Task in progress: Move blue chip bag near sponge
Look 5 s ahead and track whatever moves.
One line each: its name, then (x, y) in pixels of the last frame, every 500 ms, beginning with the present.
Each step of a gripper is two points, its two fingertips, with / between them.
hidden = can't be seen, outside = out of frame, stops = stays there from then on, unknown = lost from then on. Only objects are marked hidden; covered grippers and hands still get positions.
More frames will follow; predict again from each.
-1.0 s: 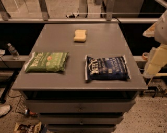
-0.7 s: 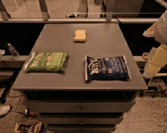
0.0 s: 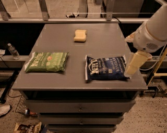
blue chip bag: (108, 68) (107, 68) (106, 68) (105, 66) (109, 60) (114, 49) (115, 43) (114, 39) (111, 31) (109, 29) (108, 29)
robot gripper: (127, 76)/(126, 40) (113, 77)/(112, 46) (104, 77)/(104, 53) (102, 74)/(102, 57) (105, 65)/(105, 54) (109, 53)/(109, 45) (109, 46)/(110, 40) (108, 42)/(109, 36) (105, 35)/(106, 29) (104, 33)/(105, 28) (103, 32)/(103, 27)

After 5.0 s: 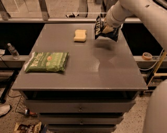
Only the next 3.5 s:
blue chip bag: (108, 29) (103, 30) (101, 31) (100, 33) (99, 36) stops
robot gripper: (103, 32)/(103, 27) (99, 33)/(99, 28) (97, 34)/(97, 28) (96, 36)/(96, 27) (95, 38)/(94, 25) (97, 43)/(97, 15) (105, 38)/(107, 7) (112, 35)/(116, 2)

